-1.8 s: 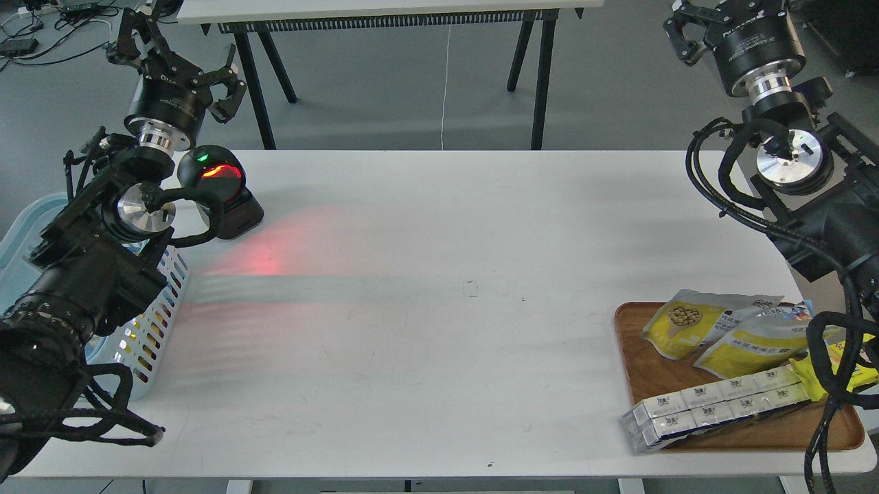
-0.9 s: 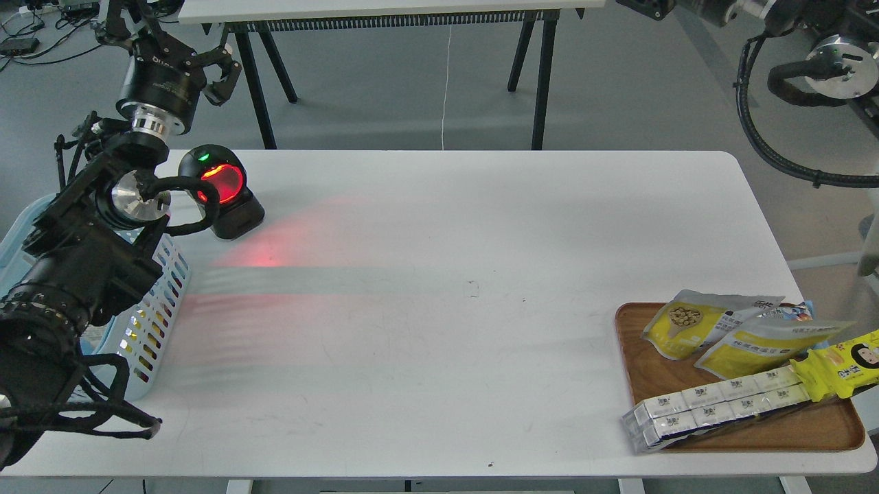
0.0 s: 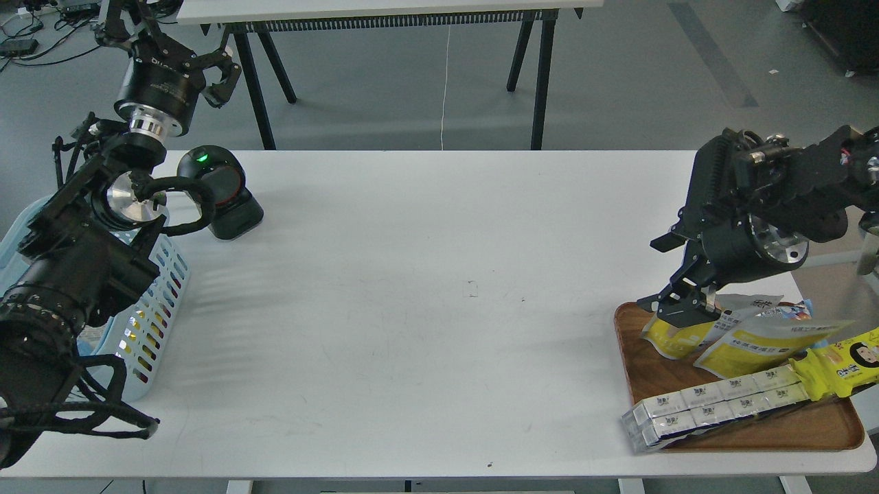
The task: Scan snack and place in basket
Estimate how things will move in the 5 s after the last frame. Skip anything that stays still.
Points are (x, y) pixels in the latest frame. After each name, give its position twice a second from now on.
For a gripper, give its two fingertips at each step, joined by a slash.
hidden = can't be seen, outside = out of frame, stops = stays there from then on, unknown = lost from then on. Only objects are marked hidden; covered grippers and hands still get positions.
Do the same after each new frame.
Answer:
yellow and white snack pouch: (698, 321) (698, 321) (691, 310) (680, 292) (593, 233) (495, 230) (443, 268) (410, 304) (421, 301) (431, 300) (431, 302)
robot's left gripper: outside/(220, 31) outside/(219, 34) outside/(220, 35) outside/(216, 33) outside/(218, 30) outside/(217, 29) outside/(218, 31) outside/(219, 33) outside/(217, 33) outside/(196, 20) outside
robot's right gripper: (623, 280)/(637, 230) (701, 316)/(706, 283) (713, 294)/(714, 289) (707, 281)/(707, 281) (630, 203)/(630, 203) (513, 203)/(513, 203) (443, 247)/(443, 247) (426, 277)/(426, 277) (425, 281)/(424, 268) (425, 233)/(434, 170) (462, 57)/(500, 45)

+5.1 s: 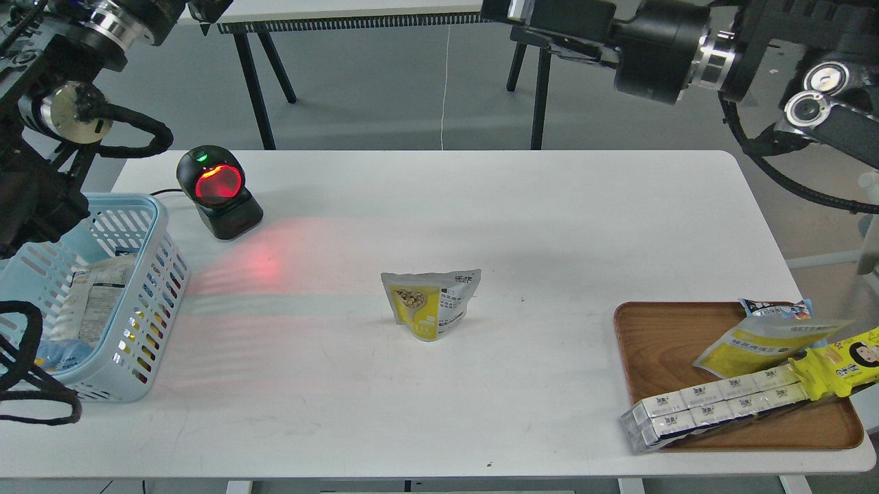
yellow and white snack pouch: (431, 302) (431, 302) (431, 302) (431, 302) (435, 298) (433, 295) (392, 269) (340, 238) (306, 220) stops
robot's left gripper: outside outside (500, 139)/(464, 92) (470, 267)/(454, 223) (447, 265)/(440, 246) (442, 262)/(442, 262) (425, 248)/(425, 248) (330, 195)/(330, 195) (305, 184)/(305, 184) stops
robot's right gripper: (490, 4)/(520, 21) outside (794, 37)/(725, 79) (795, 41)/(726, 82) (794, 42)/(724, 82) (797, 37)/(726, 77) (820, 24)/(745, 65) (826, 17)/(750, 59) (832, 14)/(755, 57) (837, 13)/(759, 55) (838, 10)/(760, 53)

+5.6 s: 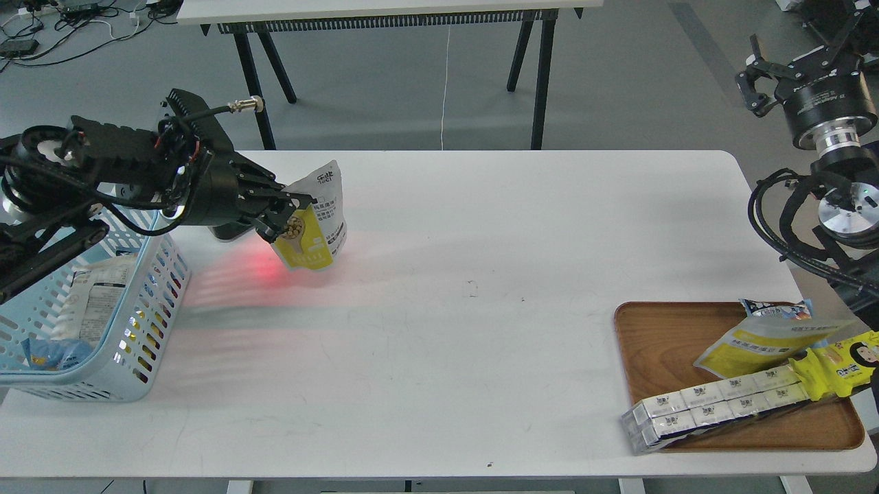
yellow and white snack pouch: (308, 218) (304, 199) (306, 195) (282, 190) (227, 157) (102, 155) (81, 206) (120, 236) (133, 247) hidden hidden
robot's left gripper: (306, 183)/(306, 183) (302, 163)/(302, 163) (302, 148)/(302, 148) (298, 179)/(298, 179) (223, 117)/(223, 117) (48, 104)/(48, 104) (60, 168)/(46, 153) (116, 124)/(57, 85) outside outside outside/(204, 27)
robot's right gripper: outside/(762, 40) outside/(765, 27) outside/(769, 28) outside/(768, 30) outside/(770, 30) outside/(767, 33) outside/(766, 32) outside/(770, 30) outside/(778, 10) outside/(749, 21) (808, 29)/(733, 64)

